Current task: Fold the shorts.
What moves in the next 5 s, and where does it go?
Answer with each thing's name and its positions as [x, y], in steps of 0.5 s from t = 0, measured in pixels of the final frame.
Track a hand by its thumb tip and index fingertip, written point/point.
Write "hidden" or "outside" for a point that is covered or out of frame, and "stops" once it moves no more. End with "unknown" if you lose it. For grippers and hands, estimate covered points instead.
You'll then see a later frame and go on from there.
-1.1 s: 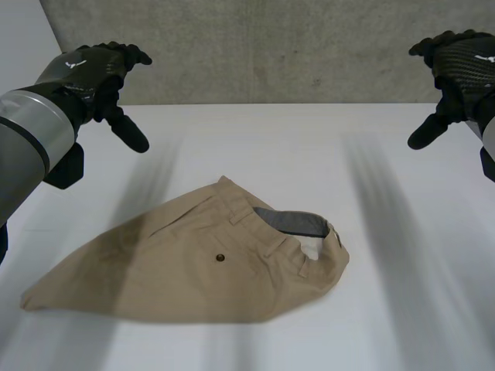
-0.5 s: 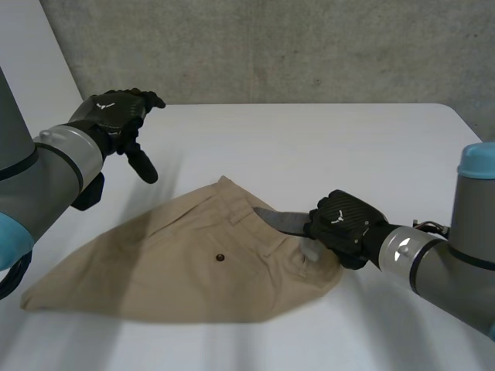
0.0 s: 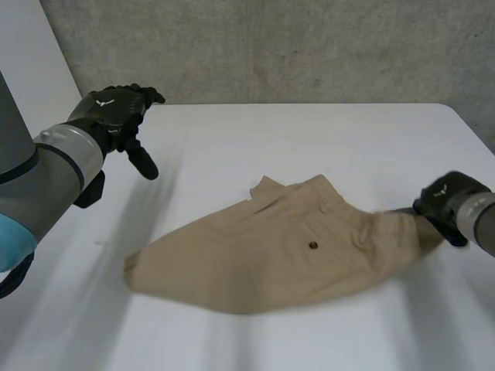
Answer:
khaki shorts: [277, 249] [285, 249] [293, 250] [298, 247] [300, 240] [281, 151] [256, 107] [246, 196] [243, 237] [241, 247] [241, 247]
left robot hand: [154, 175]/[162, 100] [163, 221]/[169, 158] [173, 266]/[176, 215] [178, 278]/[180, 240] [175, 241]/[178, 219] outside outside [159, 257]/[166, 232] [161, 273]/[176, 243] [163, 194]/[183, 148] [157, 196]/[174, 153]
right robot hand: [427, 220]/[416, 206] [386, 212]/[370, 192] [345, 204]/[324, 177] [320, 195]/[296, 162] [319, 184]/[297, 145] outside outside [347, 216]/[333, 192] [360, 275]/[343, 252] [365, 282]/[347, 259] [364, 276]/[346, 252]

